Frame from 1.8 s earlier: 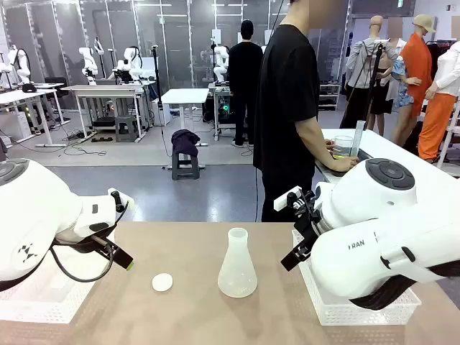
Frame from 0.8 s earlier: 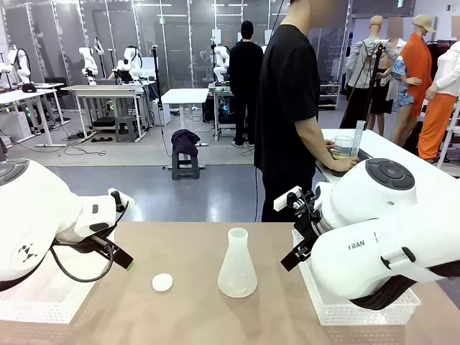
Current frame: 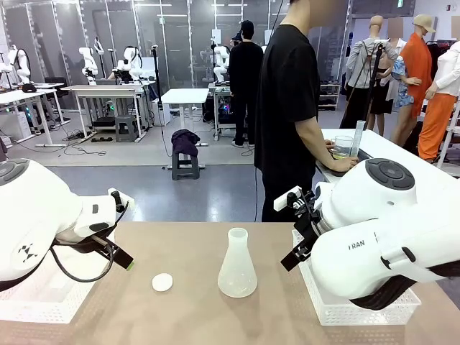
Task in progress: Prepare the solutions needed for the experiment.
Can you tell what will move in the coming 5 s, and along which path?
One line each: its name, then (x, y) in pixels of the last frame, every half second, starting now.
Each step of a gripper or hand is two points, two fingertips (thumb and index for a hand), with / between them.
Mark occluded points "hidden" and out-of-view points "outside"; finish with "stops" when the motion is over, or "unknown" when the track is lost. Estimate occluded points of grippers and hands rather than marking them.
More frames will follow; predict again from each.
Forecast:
clear graduated cylinder: (356, 144) (356, 144) (356, 144) (356, 144) (355, 143) (345, 137) (313, 137) (268, 141) (225, 145) (213, 156) (206, 168)
clear plastic measuring beaker: (343, 147) (343, 147) (343, 147) (343, 147) (344, 147) (348, 143) (333, 144) (301, 151) (268, 157) (256, 170) (250, 185)
hand on the left: (355, 158)/(359, 162) (355, 158)/(359, 162) outside outside outside (344, 146)/(346, 152) (314, 146)/(316, 156) (271, 151)/(271, 161) (231, 157)/(228, 166) (219, 170)/(215, 180) (213, 184)/(207, 194)
hand on the right: (333, 142)/(333, 147) (333, 142)/(333, 147) (333, 142)/(333, 147) (333, 142)/(333, 147) (335, 137)/(336, 143) (338, 131)/(342, 137) (328, 131)/(335, 134) (302, 136)/(310, 141) (274, 142)/(281, 148) (263, 153)/(270, 159) (259, 165)/(266, 173)
robot's left gripper: (128, 266)/(106, 250) (128, 266)/(106, 250) (141, 254)/(120, 246) (131, 242)/(114, 239) (134, 244)/(117, 240) (127, 235)/(115, 237) (112, 191)/(119, 205) (108, 193)/(122, 211) (107, 184)/(122, 202) stops
robot's right gripper: (311, 248)/(287, 266) (311, 248)/(287, 266) (297, 241)/(271, 250) (304, 235)/(278, 239) (300, 235)/(275, 239) (300, 222)/(282, 213) (289, 220)/(282, 200) (296, 207)/(293, 185) (297, 204)/(295, 181) (299, 201)/(296, 180) (309, 183)/(302, 181)

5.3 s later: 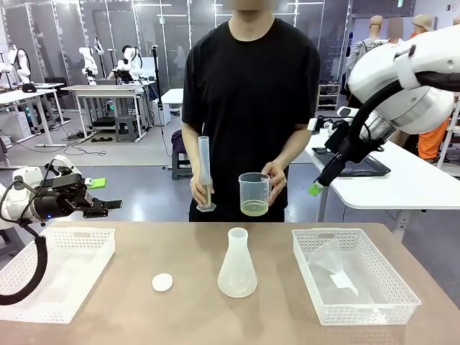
clear graduated cylinder: (205, 175) (192, 183) (175, 192) (174, 193) (173, 194) (176, 194) (178, 192) (180, 191) stops
clear plastic measuring beaker: (254, 194) (254, 202) (249, 201) (243, 202) (236, 203) stops
hand on the left: (213, 191)/(207, 198) (200, 200)/(193, 211) (185, 207)/(180, 213) (185, 208)/(180, 215) (184, 209)/(180, 217) (187, 209)/(182, 216) (190, 206)/(184, 214) stops
hand on the right: (264, 171)/(271, 182) (262, 178)/(272, 188) (254, 178)/(264, 185) (248, 178)/(257, 186) (242, 179)/(251, 187) (243, 182)/(251, 191) stops
robot's right gripper: (317, 185)/(311, 193) (315, 187)/(310, 194) (323, 189)/(327, 202) (328, 176)/(335, 194) (329, 180)/(337, 198) (321, 203)/(336, 219) (321, 223)/(339, 237) (323, 234)/(343, 245) (324, 240)/(345, 248) (324, 245)/(346, 253) (330, 253)/(346, 256)

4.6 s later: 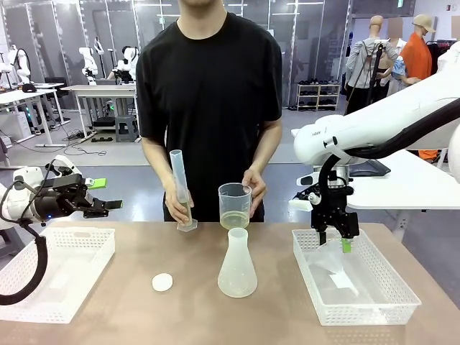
clear plastic funnel: (331, 264) (331, 264) (331, 263) (329, 259) (329, 235) (330, 202) (331, 181) (332, 182) (311, 178) (276, 177) (250, 183)
robot's right gripper: (325, 246)/(346, 253) (332, 254)/(345, 257) (335, 255)/(339, 256) (337, 253)/(339, 253) (336, 231)/(337, 232) (334, 195)/(335, 196) (339, 178)/(339, 179) (340, 178)/(340, 179) (320, 177)/(321, 178) (280, 174)/(281, 175) (260, 179)/(261, 181)

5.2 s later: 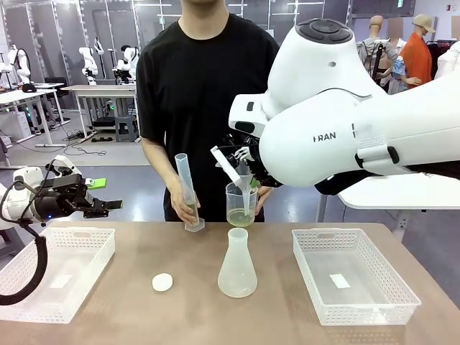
clear plastic funnel: (243, 186) (241, 185) (234, 193) (232, 199) (235, 203) (236, 209) (234, 216) (233, 224) stops
robot's right gripper: (254, 181)/(255, 183) (251, 181)/(252, 183) (241, 185)/(242, 186) (242, 194)/(244, 196) (247, 196)/(248, 197) (245, 200)/(246, 201) (242, 209)/(243, 210) (242, 220)/(243, 222) (240, 223)/(244, 229) (238, 218)/(248, 234) (240, 218)/(249, 234)

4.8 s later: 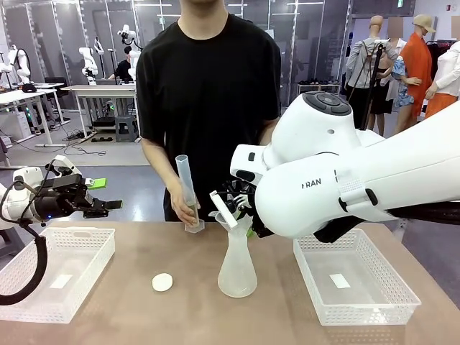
clear graduated cylinder: (188, 194) (188, 193) (188, 192) (187, 191) (187, 193) (179, 192) (185, 180) (188, 186) (192, 188) stops
clear plastic measuring beaker: (241, 205) (241, 204) (241, 204) (242, 203) (243, 201) (254, 191) (262, 178) (261, 184) stops
hand on the left: (199, 207)/(194, 215) (199, 206)/(193, 214) (198, 205)/(193, 213) (197, 204)/(193, 212) (196, 205)/(192, 213) (183, 198)/(178, 207) (179, 175)/(178, 191) (182, 179)/(178, 196) (184, 179)/(179, 196) stops
hand on the right: outside outside outside outside (254, 180)/(261, 190) (261, 167)/(270, 174) (261, 151)/(269, 156) (256, 158)/(267, 163) (251, 163)/(263, 165) (249, 165)/(262, 166) (248, 166)/(261, 166)
robot's right gripper: (239, 218)/(249, 234) (239, 219)/(249, 234) (239, 219)/(249, 234) (240, 217)/(250, 233) (248, 192)/(259, 209) (292, 191)/(300, 209) (327, 201)/(329, 219) (326, 203)/(328, 220) (343, 205)/(340, 218) (354, 212)/(349, 209) (351, 214)/(348, 201)

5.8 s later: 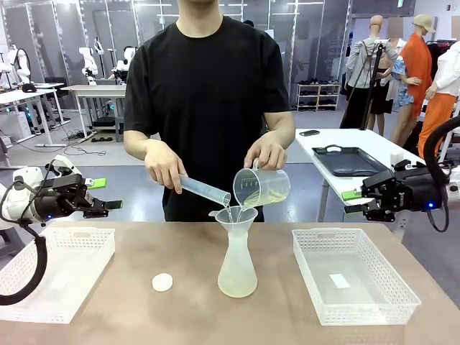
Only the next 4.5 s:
clear graduated cylinder: (195, 187) (197, 185) (199, 183) (201, 180) (200, 179) (199, 178) (194, 180) (187, 184) (183, 182) (191, 180)
clear plastic measuring beaker: (262, 187) (261, 185) (261, 184) (260, 182) (260, 180) (260, 178) (255, 189) (248, 202) (251, 197) (253, 195)
hand on the left: (186, 176)/(180, 193) (187, 172)/(179, 189) (188, 167)/(179, 185) (188, 163)/(179, 180) (188, 164)/(180, 181) (188, 166)/(180, 182) (188, 175)/(185, 187) (188, 187)/(190, 194) (187, 186)/(187, 192) (194, 185)/(196, 190)
hand on the right: (247, 166)/(261, 165) (244, 167)/(258, 165) (242, 167)/(255, 164) (239, 167)/(252, 164) (242, 161)/(256, 160) (244, 155)/(260, 156) (250, 164)/(262, 168) (256, 178)/(263, 185) (255, 170)/(264, 180) (257, 171)/(265, 179)
robot's right gripper: (345, 210)/(343, 196) (339, 209)/(338, 195) (327, 209)/(328, 194) (327, 209)/(328, 194) (327, 209)/(328, 194) (327, 209)/(328, 194) (327, 209)/(328, 194) (327, 209)/(328, 194) (321, 207)/(318, 193) (314, 197)/(304, 186)

